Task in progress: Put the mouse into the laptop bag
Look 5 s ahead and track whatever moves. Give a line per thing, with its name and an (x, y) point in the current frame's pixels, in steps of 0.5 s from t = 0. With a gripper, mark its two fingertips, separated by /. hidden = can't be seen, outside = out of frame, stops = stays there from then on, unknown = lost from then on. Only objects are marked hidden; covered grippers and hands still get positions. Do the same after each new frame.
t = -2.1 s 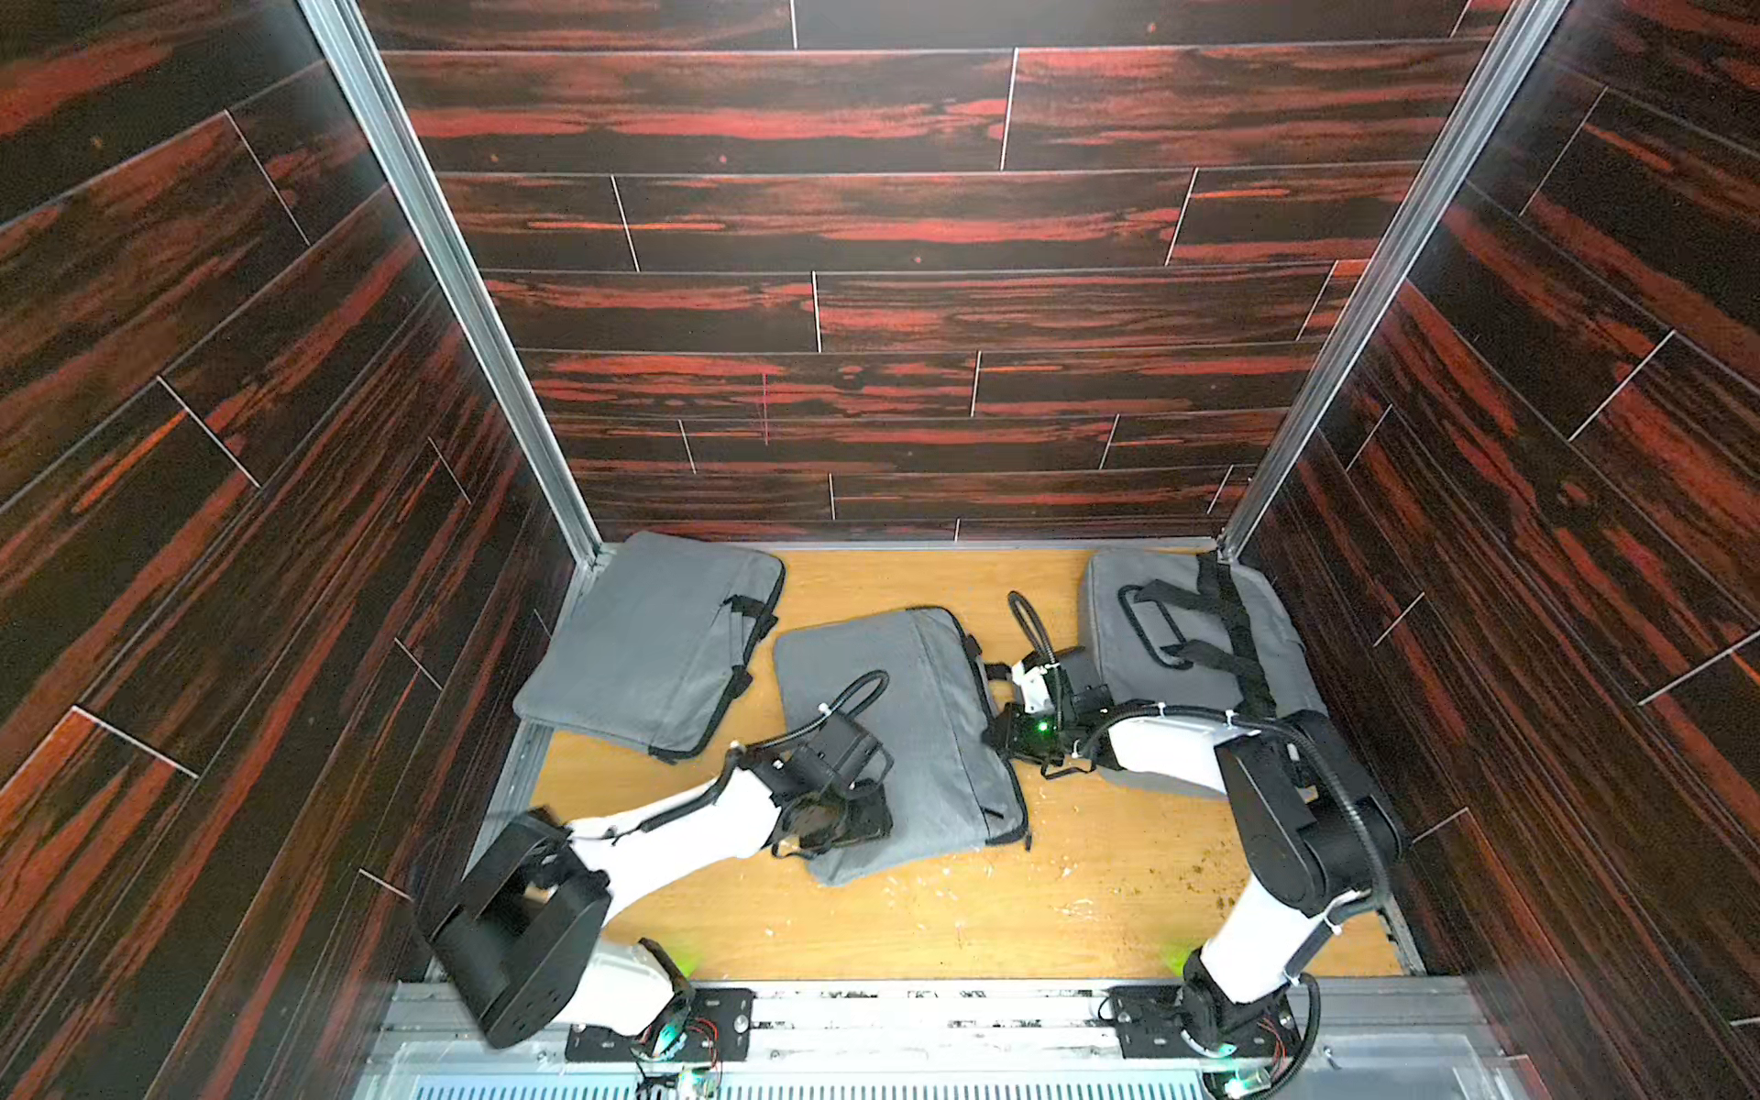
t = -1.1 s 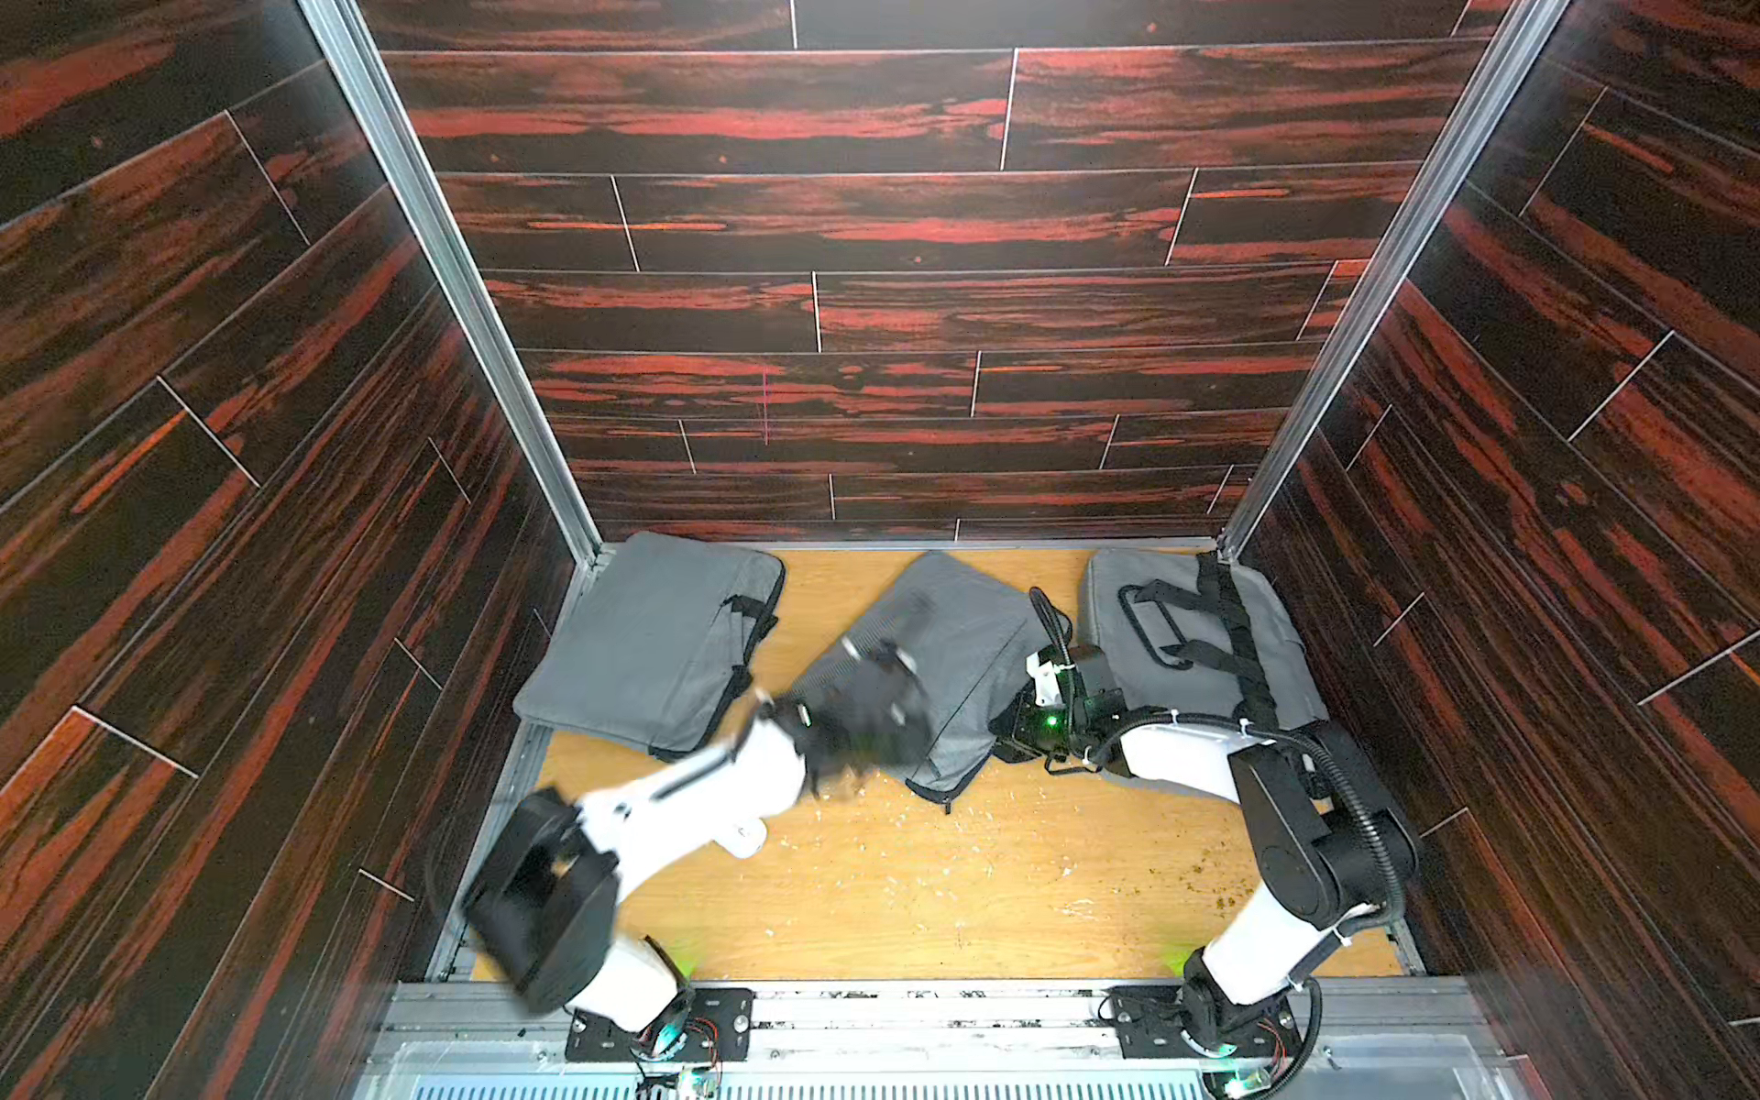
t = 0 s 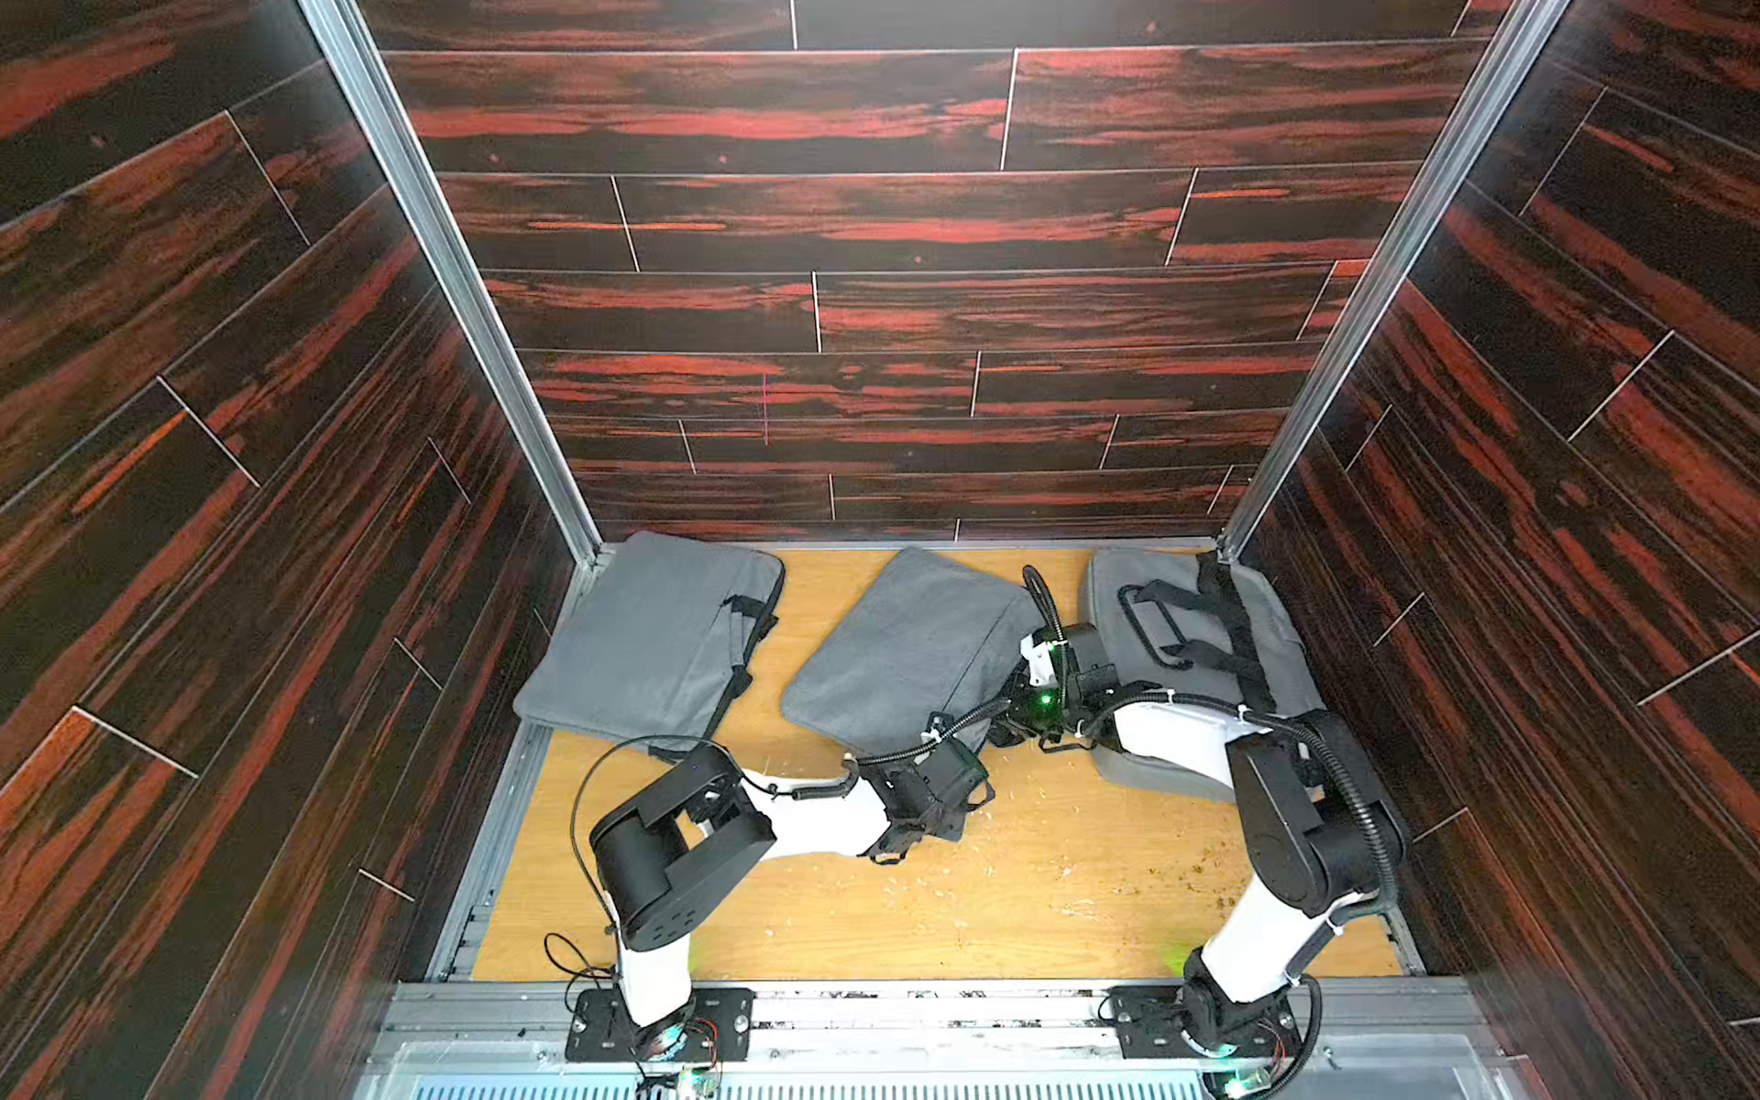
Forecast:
robot's left gripper: (930, 790)/(955, 796) (941, 788)/(947, 789) (950, 799)/(956, 800) (960, 792)/(966, 793) (957, 779)/(962, 779) (931, 792)/(960, 793) (956, 814)/(985, 817) (958, 794)/(990, 798) (969, 797)/(970, 797) (972, 807)/(973, 807) (933, 826)/(942, 827)
robot's right gripper: (986, 708)/(988, 709) (974, 715)/(996, 727) (951, 770)/(961, 777) (974, 767)/(976, 769) (969, 753)/(971, 755) (974, 768)/(976, 769) (967, 760)/(969, 761) (963, 757)/(965, 759) (958, 749)/(973, 763) (951, 782)/(972, 800) (954, 791)/(969, 802)

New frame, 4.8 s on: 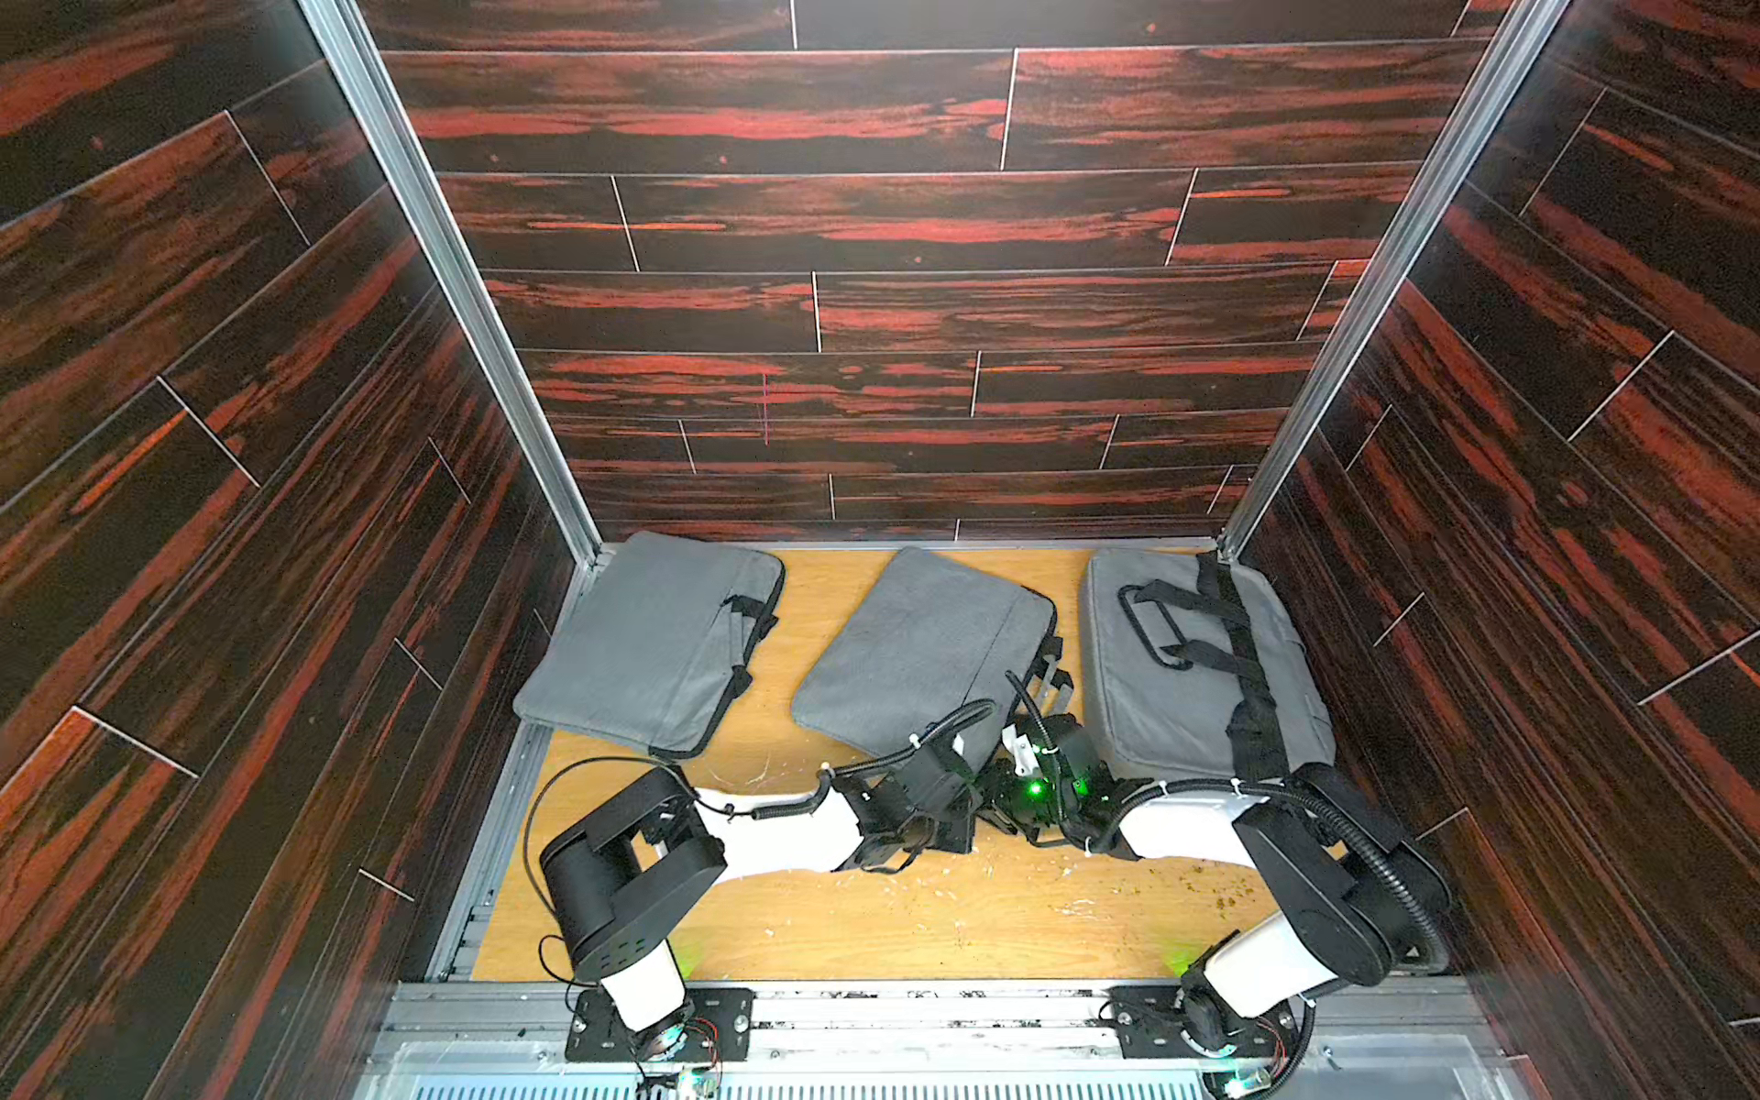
grey laptop bag: (924, 663) (924, 663) (924, 663) (924, 663) (926, 661) (927, 658) (967, 629) (1031, 627) (1056, 638) (1081, 649) (1081, 649)
robot's left gripper: (967, 814)/(968, 814) (904, 832)/(927, 833) (926, 819)/(962, 822) (954, 810)/(979, 816) (962, 813)/(963, 814) (933, 796)/(934, 796) (883, 762)/(912, 760) (917, 689)/(956, 684) (931, 709)/(969, 703) (716, 629)/(774, 606) (619, 646)/(662, 621)
robot's right gripper: (956, 795)/(963, 801) (968, 781)/(989, 791) (967, 784)/(968, 784) (966, 784)/(966, 784) (977, 782)/(977, 782) (992, 772)/(993, 773) (1041, 659)/(1041, 659) (1143, 671)/(1144, 671) (1184, 682)/(1221, 701) (1006, 627)/(1041, 629) (919, 690)/(943, 687)

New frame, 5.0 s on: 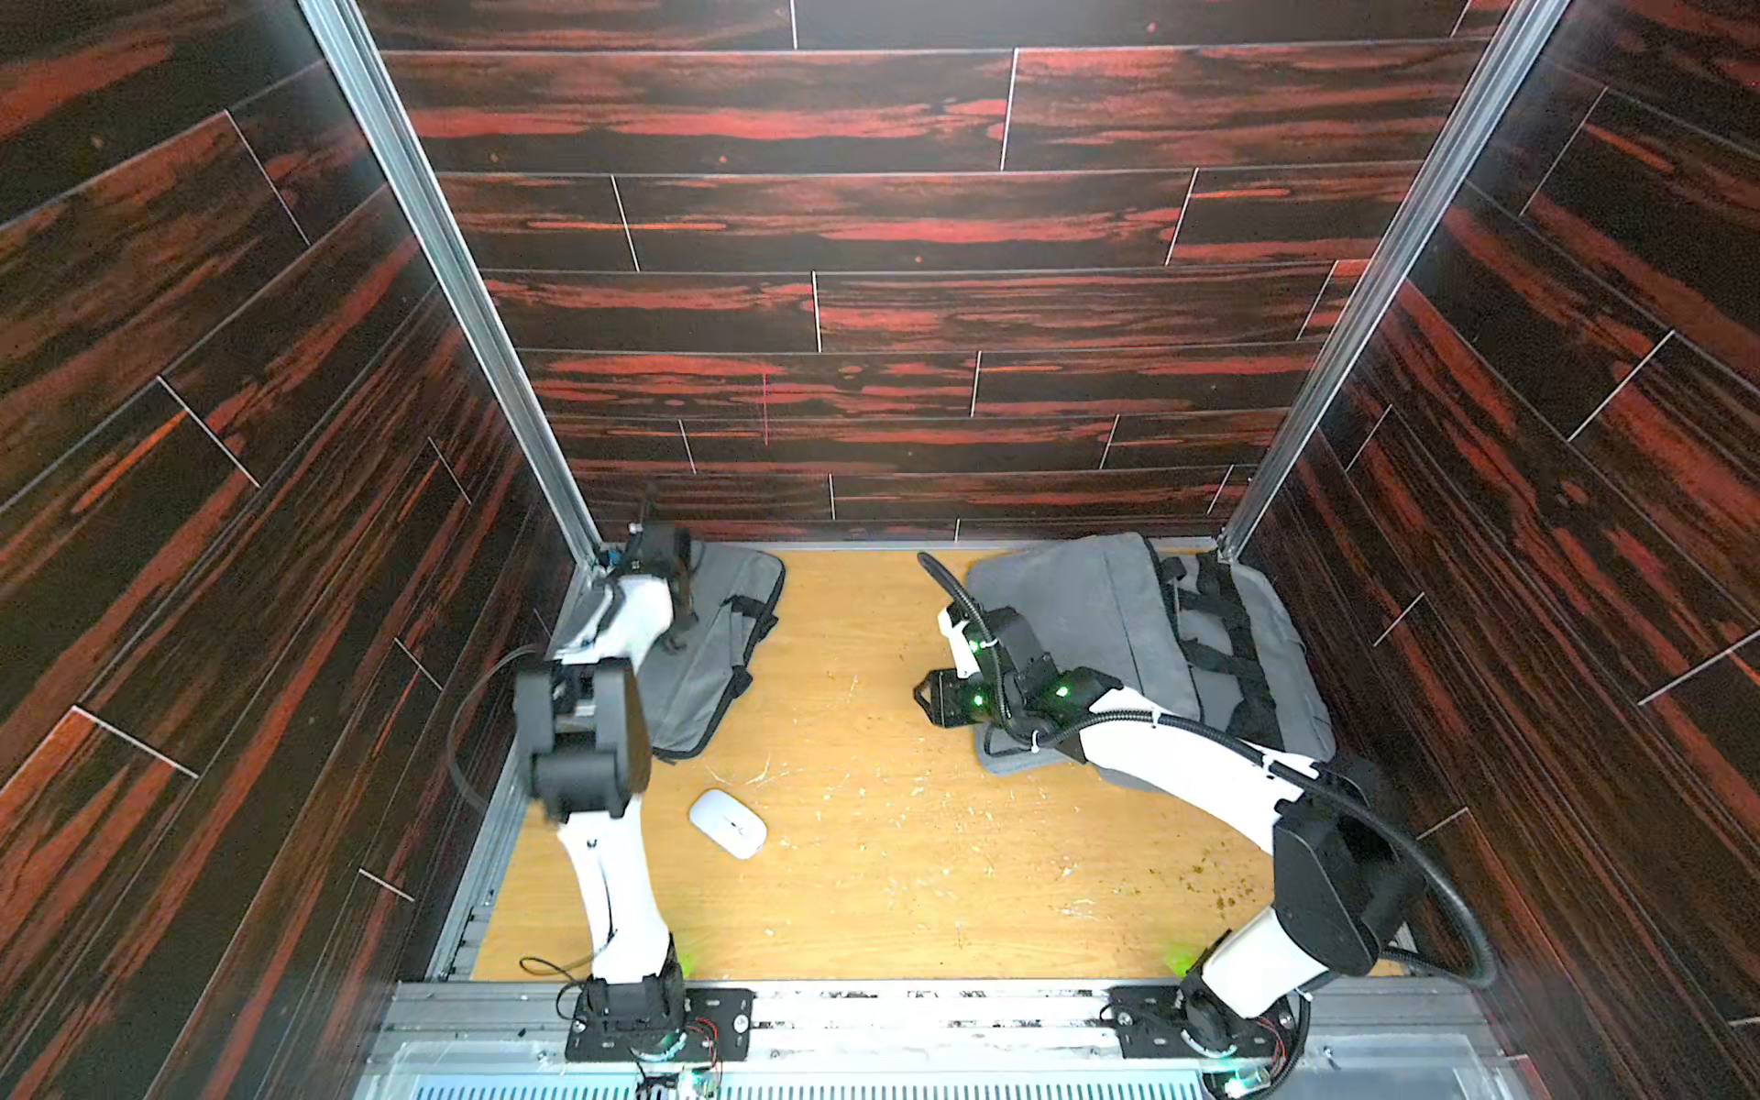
grey laptop bag: (660, 643) (696, 641) (789, 665) (787, 663) (787, 662) (787, 659) (787, 657) (789, 657) (790, 667) stops
robot's left gripper: (619, 646)/(662, 621) (711, 633)/(760, 612) (797, 648)/(851, 634) (745, 689)/(809, 664) (714, 768)/(778, 742) (727, 761)/(784, 731) (735, 761)/(790, 730) (745, 752)/(796, 722) (744, 749)/(794, 718) (685, 747)/(731, 706) (738, 731)/(778, 700)
robot's right gripper: (919, 690)/(943, 687) (928, 696)/(952, 693) (925, 707)/(950, 704) (869, 785)/(894, 778) (835, 765)/(855, 762) (848, 763)/(869, 761) (843, 759)/(870, 759) (844, 754)/(864, 756) (885, 741)/(885, 741) (850, 798)/(851, 798) (793, 814)/(793, 814)

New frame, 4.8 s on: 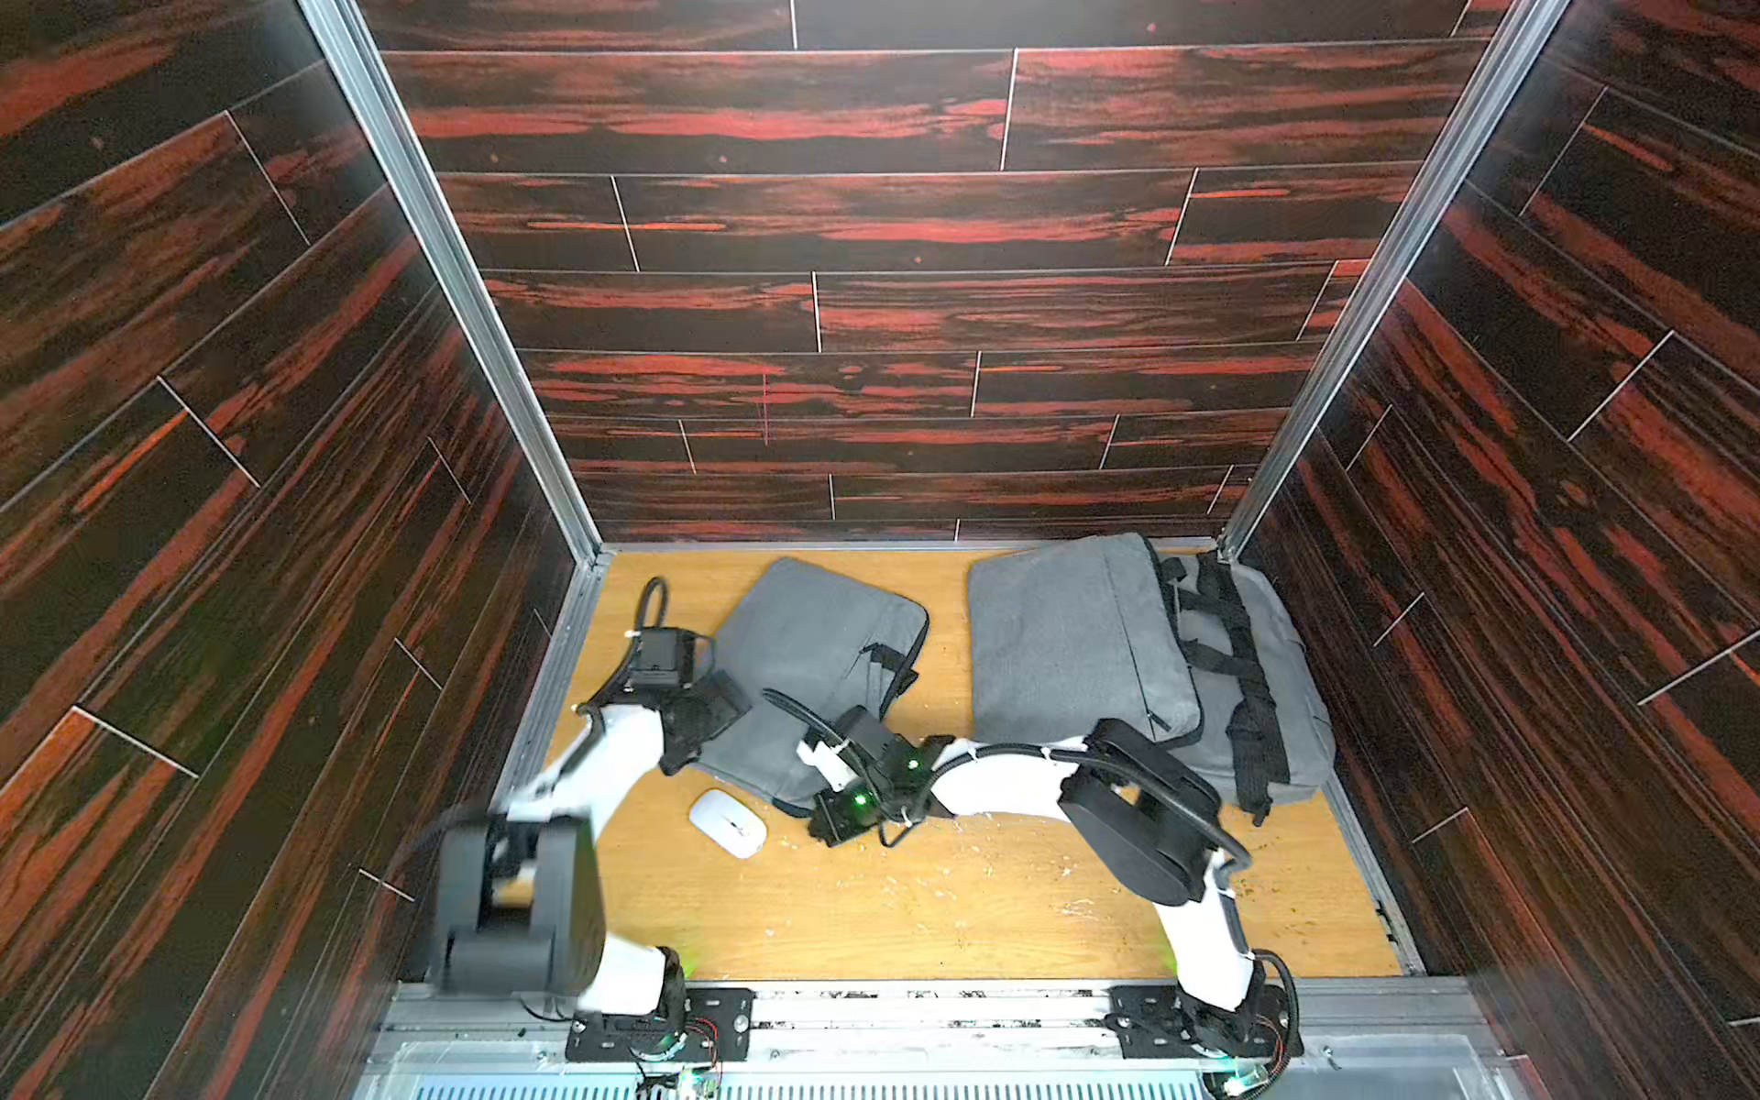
grey laptop bag: (795, 682) (790, 664) (786, 650) stops
robot's left gripper: (691, 741)/(739, 699) (765, 752)/(776, 742) (738, 742)/(742, 738) (737, 735)/(752, 725) (755, 761)/(758, 758) (760, 742)/(762, 740) (792, 705)/(796, 702) (790, 755)/(791, 754) (783, 739)/(784, 738) (816, 738)/(818, 738) (830, 770)/(831, 769)
robot's right gripper: (814, 827)/(814, 827) (813, 798)/(813, 798) (870, 748)/(870, 748) (809, 784)/(809, 784) (831, 768)/(831, 768) (890, 713)/(890, 713) (811, 771)/(812, 771) (842, 752)/(842, 752) (894, 700)/(894, 700) (859, 747)/(860, 747) (864, 738)/(872, 738)

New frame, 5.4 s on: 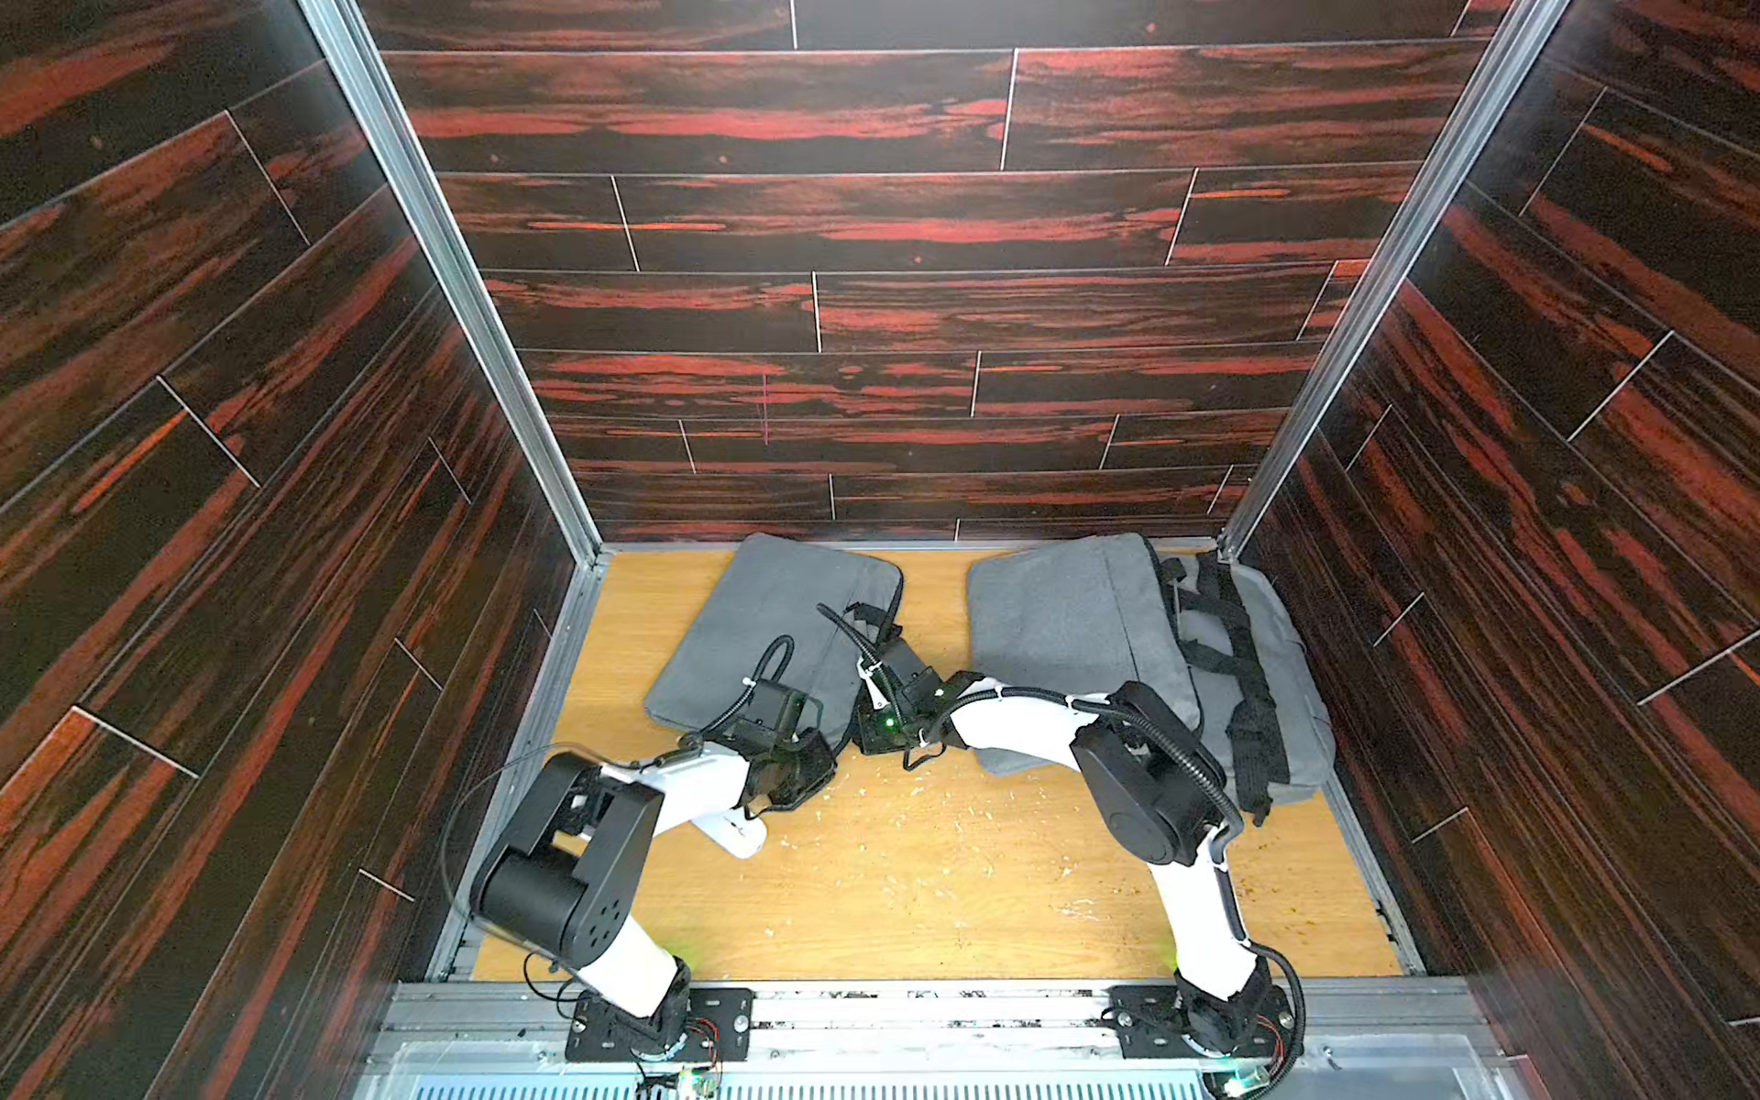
grey laptop bag: (778, 652) (778, 649) (799, 644) (825, 638) (770, 663) (776, 655) stops
robot's left gripper: (830, 770)/(832, 768) (802, 739)/(804, 738) (812, 759)/(813, 758) (769, 756)/(770, 755) (813, 711)/(814, 710) (794, 755)/(796, 754) (808, 739)/(810, 738) (802, 738)/(803, 737) (802, 734)/(805, 731) (771, 738)/(810, 720) (746, 768)/(795, 753)
robot's right gripper: (860, 736)/(875, 733) (870, 730)/(871, 730) (874, 727)/(874, 727) (932, 683)/(932, 683) (829, 759)/(829, 759) (843, 746)/(843, 746) (876, 710)/(876, 710) (981, 622)/(981, 622) (901, 683)/(911, 681) (883, 703)/(913, 707) (818, 679)/(846, 687)

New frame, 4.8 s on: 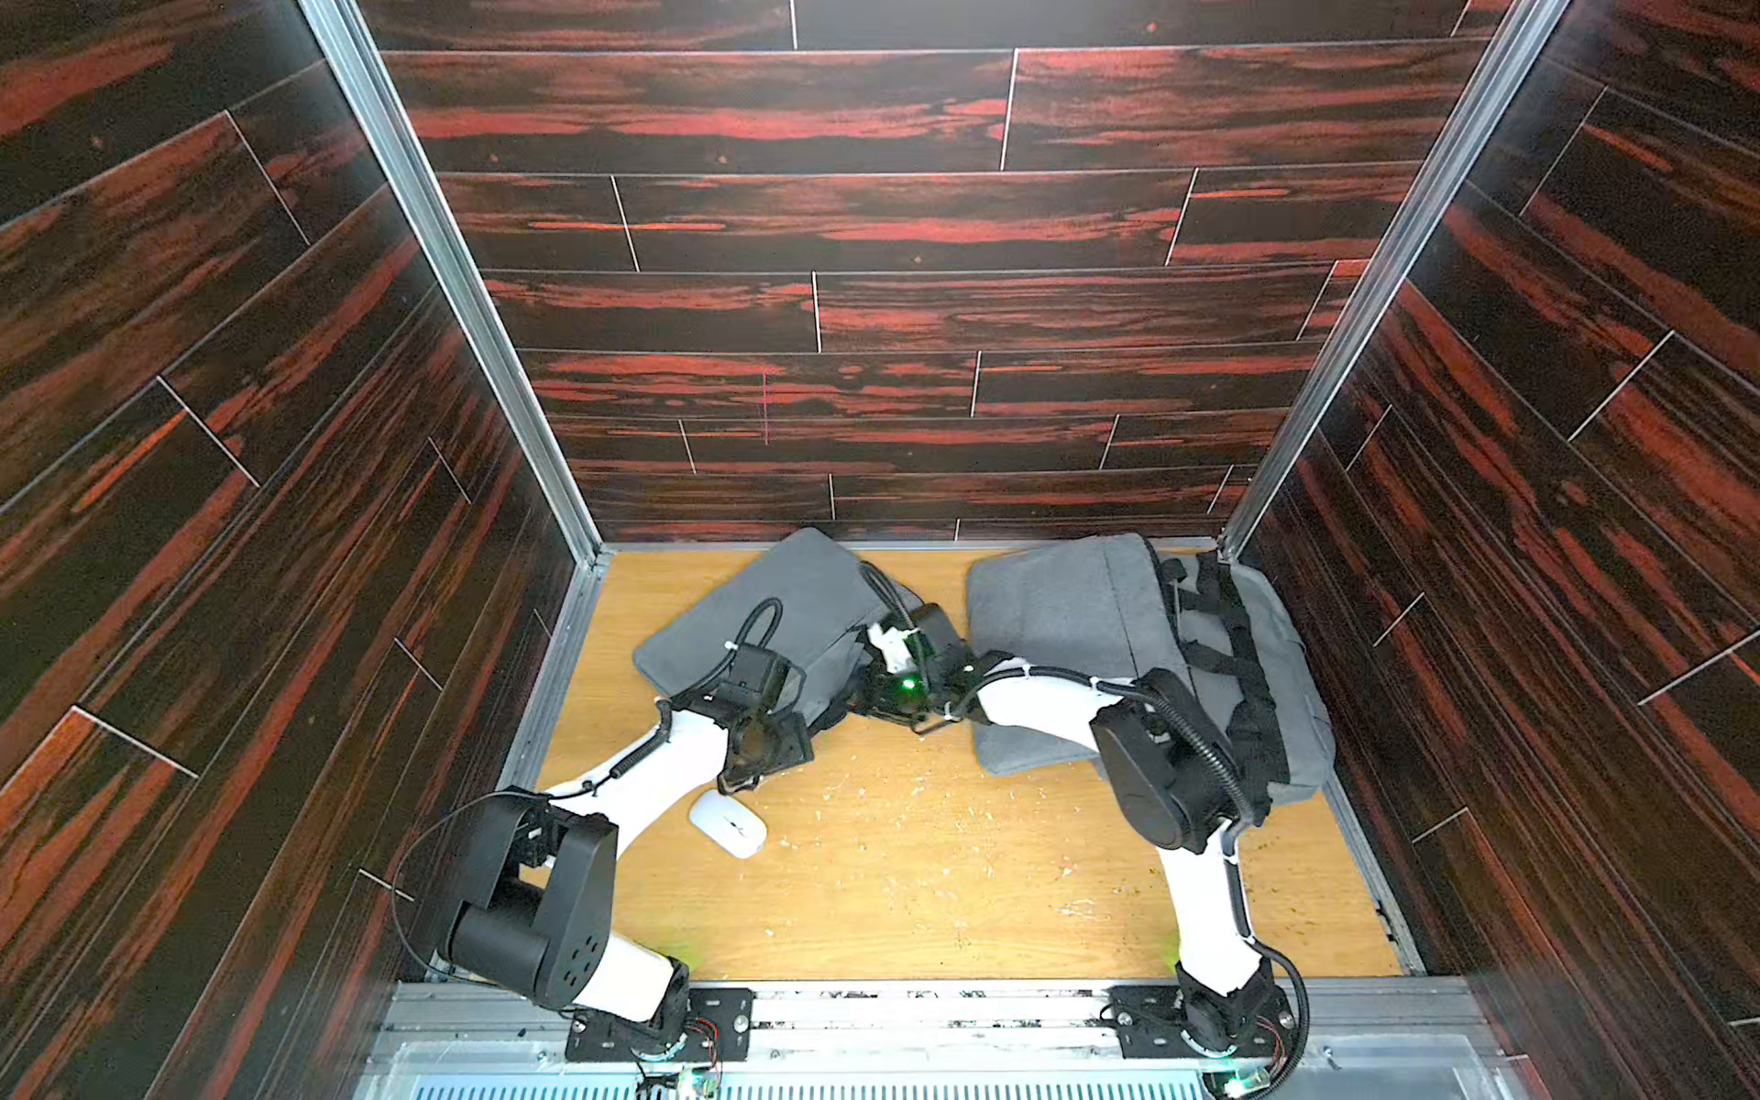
grey laptop bag: (778, 646) (778, 646) (780, 642) (787, 634) (802, 635) (818, 630) stops
robot's left gripper: (757, 759)/(803, 743) (743, 766)/(793, 752) (749, 767)/(800, 756) (754, 720)/(808, 718) (769, 721)/(832, 734) (774, 711)/(831, 725) (813, 713)/(819, 713) (825, 711)/(831, 710) (828, 709)/(834, 708) stops
robot's right gripper: (840, 699)/(869, 706) (829, 697)/(858, 707) (834, 683)/(839, 685) (841, 672)/(842, 672) (853, 653)/(853, 653) (872, 637)/(872, 638) (872, 629)/(886, 636) (897, 673)/(915, 675) (870, 654)/(880, 652) stops

